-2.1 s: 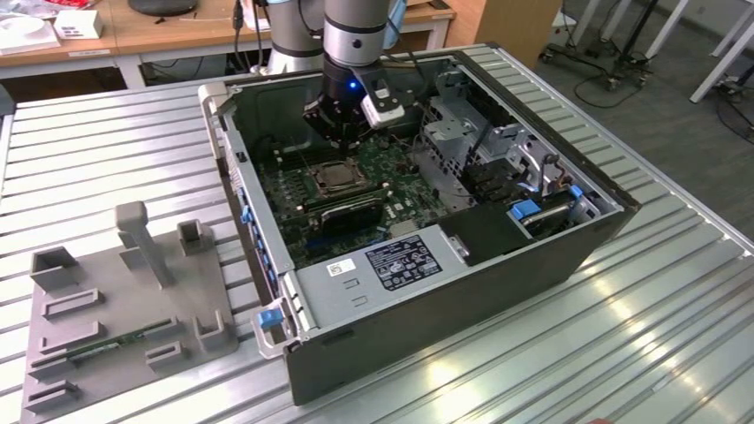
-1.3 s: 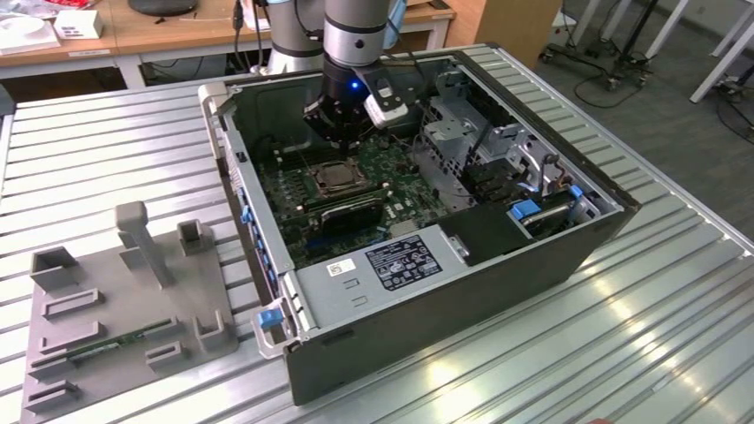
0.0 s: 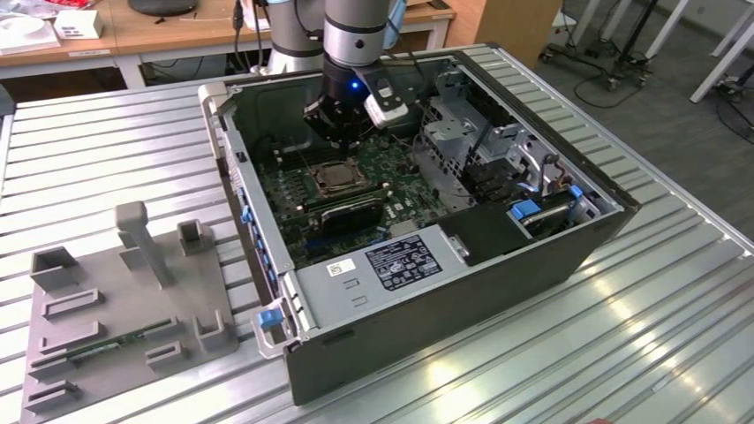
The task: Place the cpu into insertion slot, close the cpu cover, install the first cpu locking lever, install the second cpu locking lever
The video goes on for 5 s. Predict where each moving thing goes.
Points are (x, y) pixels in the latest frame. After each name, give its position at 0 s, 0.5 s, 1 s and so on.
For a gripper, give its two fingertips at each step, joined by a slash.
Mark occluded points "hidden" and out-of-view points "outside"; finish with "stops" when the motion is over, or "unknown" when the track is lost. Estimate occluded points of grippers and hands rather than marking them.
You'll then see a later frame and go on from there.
gripper: (344, 159)/(344, 159) (344, 159)/(344, 159) (344, 159)/(344, 159) (344, 159)/(343, 159) (343, 160)/(343, 160) (343, 160)/(343, 160) (343, 160)/(343, 160) (343, 160)/(342, 160) (339, 162)/(339, 162) (334, 166)/(334, 166) (331, 170)/(330, 170)

